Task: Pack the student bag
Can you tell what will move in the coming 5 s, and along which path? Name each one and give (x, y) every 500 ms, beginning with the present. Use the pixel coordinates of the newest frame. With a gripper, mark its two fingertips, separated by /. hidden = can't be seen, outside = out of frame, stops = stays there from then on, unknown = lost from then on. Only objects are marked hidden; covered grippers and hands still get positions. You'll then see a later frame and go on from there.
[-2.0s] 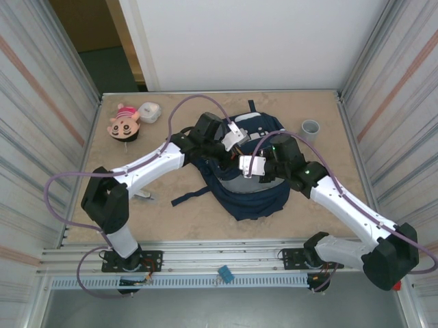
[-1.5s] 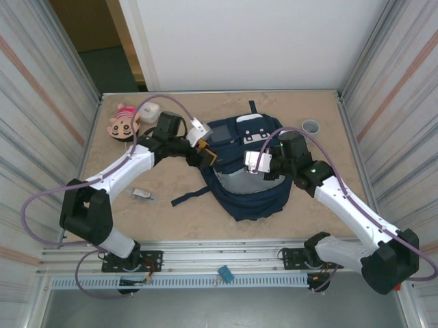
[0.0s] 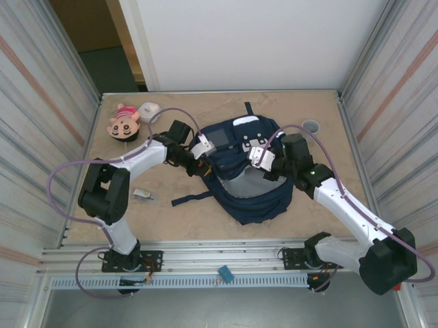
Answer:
navy blue backpack: (243, 166) (242, 166) (242, 166) (242, 166) (242, 166) (242, 166) (239, 165) (237, 163) (236, 164) (232, 167) (231, 168)
robot's left gripper: (209, 171)/(209, 171) (210, 163)/(210, 163) (203, 167)/(203, 168) (203, 166)/(203, 166) (205, 178)/(205, 178) (210, 192)/(210, 192) (218, 195)/(220, 198) (205, 168)/(207, 186) (213, 165)/(210, 183) (213, 177)/(213, 179) (215, 178)/(215, 179)
robot's right gripper: (256, 161)/(257, 159) (259, 165)/(275, 162) (256, 185)/(268, 197) (254, 182)/(263, 194) (253, 181)/(258, 190) (250, 181)/(256, 190) (249, 176)/(256, 185) (270, 165)/(281, 179) (273, 177)/(283, 191) (272, 176)/(280, 187) (275, 152)/(287, 161)

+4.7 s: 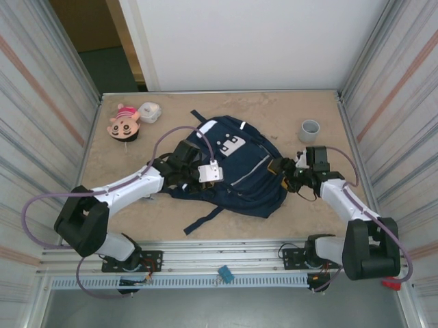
navy blue backpack: (231, 169) (231, 167) (231, 166) (231, 165) (231, 165) (228, 164) (226, 161) (229, 156) stops
robot's left gripper: (212, 179)/(212, 181) (215, 178)/(216, 179) (219, 176)/(220, 177) (220, 175)/(221, 176) (221, 172)/(221, 173) (216, 171)/(217, 172) (207, 169)/(208, 170) (203, 158)/(209, 174) (221, 170)/(221, 177) (210, 173)/(210, 174) (224, 166)/(225, 186)
robot's right gripper: (270, 167)/(279, 179) (269, 161)/(283, 167) (236, 184)/(249, 186) (235, 180)/(244, 180) (254, 174)/(255, 175) (270, 176)/(271, 176) (254, 188)/(255, 188) (233, 192)/(234, 192) (236, 191)/(236, 191) (257, 181)/(258, 181) (246, 190)/(247, 190)

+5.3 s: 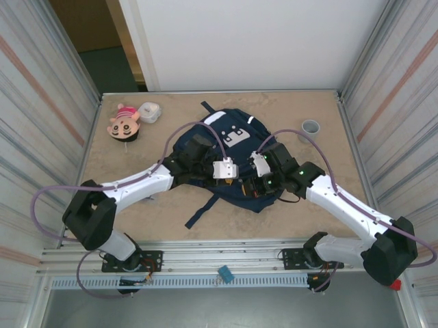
navy blue backpack: (229, 159) (229, 159) (229, 160) (226, 162) (222, 166) (219, 166) (217, 167) (214, 169) (212, 169) (210, 173) (211, 179)
robot's left gripper: (231, 170)/(231, 178) (231, 176)/(231, 178) (231, 177)/(231, 179) (221, 175)/(221, 176) (212, 173)/(214, 189) (230, 177)/(232, 191) (218, 183)/(218, 186) (213, 175)/(216, 194) (234, 183)/(235, 188) (218, 186)/(218, 187) (214, 191)/(214, 193)
robot's right gripper: (245, 190)/(246, 190) (247, 187)/(250, 187) (243, 186)/(243, 186) (256, 181)/(256, 181) (248, 188)/(248, 188) (244, 191)/(245, 191) (255, 184)/(255, 184) (246, 190)/(247, 190) (247, 189)/(248, 189) (258, 178)/(258, 178) (259, 165)/(259, 165)

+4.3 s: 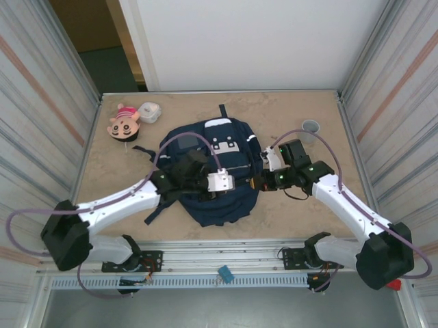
navy blue backpack: (209, 169) (211, 178) (211, 180) (211, 181) (213, 178) (218, 170) (222, 161) (222, 161) (222, 161) (221, 163) (218, 166)
robot's left gripper: (225, 185)/(225, 186) (215, 190)/(215, 191) (213, 192)/(213, 193) (211, 174)/(214, 195) (178, 174)/(194, 179) (186, 174)/(198, 175) (194, 158)/(210, 161) (228, 165)/(235, 184) (239, 170)/(241, 188) (233, 176)/(233, 177) (226, 173)/(226, 174)
robot's right gripper: (254, 183)/(255, 183) (259, 170)/(259, 170) (257, 161)/(257, 161) (269, 144)/(282, 150) (246, 185)/(260, 190) (247, 182)/(257, 186) (254, 161)/(267, 166) (267, 161)/(281, 165) (269, 166)/(282, 171) (262, 168)/(275, 170) (253, 167)/(264, 168)

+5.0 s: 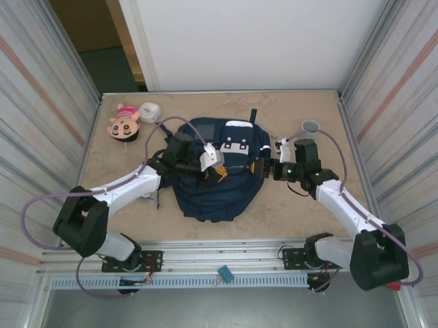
robot's left gripper: (226, 173)/(226, 174) (226, 172)/(226, 173) (226, 172)/(226, 173) (226, 172)/(226, 173) (225, 169)/(226, 170) (224, 167)/(225, 168) (225, 165)/(225, 166) (225, 163)/(226, 164) (228, 163)/(228, 164) (230, 163)/(230, 164) (231, 165)/(232, 166)
robot's right gripper: (253, 167)/(264, 168) (248, 163)/(256, 163) (243, 165)/(248, 164) (244, 168)/(246, 168) (247, 167)/(247, 167) (244, 167)/(244, 167) (243, 170)/(244, 170) (244, 169)/(244, 169) (232, 172)/(234, 172) (241, 161)/(248, 167) (242, 154)/(248, 162)

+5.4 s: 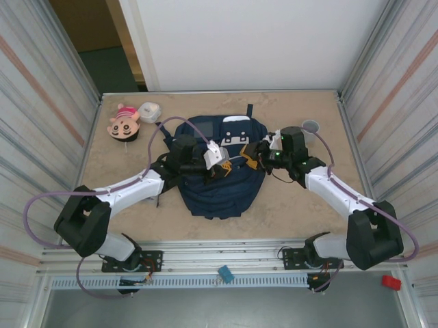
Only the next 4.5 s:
navy blue backpack: (219, 163) (219, 163) (218, 163) (218, 163) (218, 163) (218, 164) (218, 165) (219, 167) (228, 167) (234, 168)
robot's left gripper: (232, 166)/(232, 167) (225, 163)/(230, 175) (213, 181)/(224, 186) (216, 183)/(228, 186) (222, 176)/(231, 180) (230, 174)/(230, 174) (211, 182)/(211, 182) (220, 182)/(221, 182) (222, 181)/(223, 181) (211, 187)/(212, 187)
robot's right gripper: (242, 152)/(245, 158) (242, 156)/(242, 157) (239, 157)/(240, 158) (236, 158)/(237, 159) (236, 157)/(237, 158) (236, 157)/(237, 158) (244, 158)/(245, 159) (234, 157)/(238, 165) (241, 160)/(241, 161) (250, 148)/(255, 157)

